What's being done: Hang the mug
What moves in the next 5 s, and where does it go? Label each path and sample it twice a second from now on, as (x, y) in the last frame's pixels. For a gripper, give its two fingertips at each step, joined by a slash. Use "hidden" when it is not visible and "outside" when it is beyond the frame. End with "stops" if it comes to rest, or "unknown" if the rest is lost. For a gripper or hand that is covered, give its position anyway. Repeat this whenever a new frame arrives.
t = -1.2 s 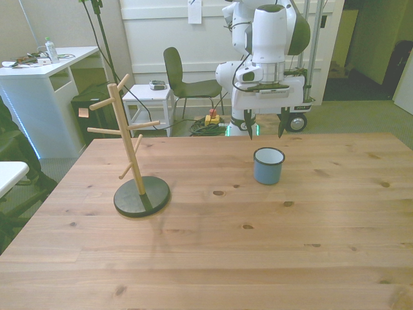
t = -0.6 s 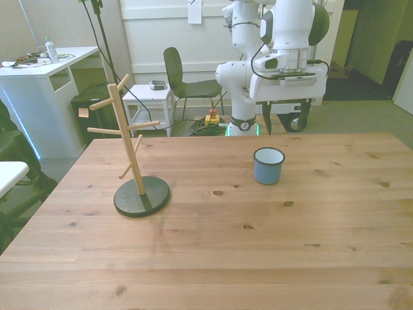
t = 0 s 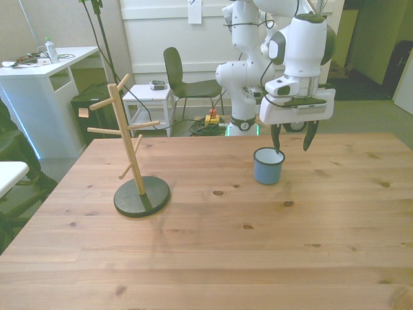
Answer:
blue mug: (268, 166) (269, 165) (269, 165) (269, 165) (270, 165) (271, 163) (251, 153) (223, 137) (201, 131) (188, 134) (176, 133)
robot gripper: (277, 154)/(305, 150) (278, 160)/(305, 158) (276, 161)/(300, 159) (273, 162)/(296, 161) (278, 162)/(290, 162) (282, 162)/(287, 163) (263, 152)/(266, 154) (235, 136)/(239, 139) (216, 129)/(219, 134) (204, 132)/(207, 137) (191, 131)/(195, 136)

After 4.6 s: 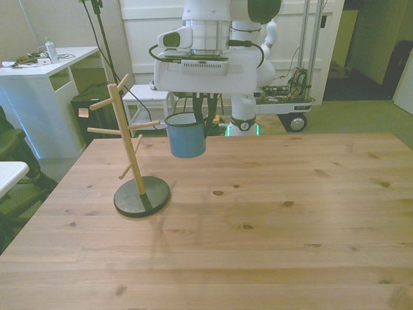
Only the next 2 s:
blue mug: (186, 134) (174, 132) (166, 136) (158, 139) (152, 141)
robot gripper: (202, 132)/(205, 138) (188, 130)/(192, 136) (179, 133)/(185, 137) (169, 136)/(177, 137) (161, 138)/(171, 138)

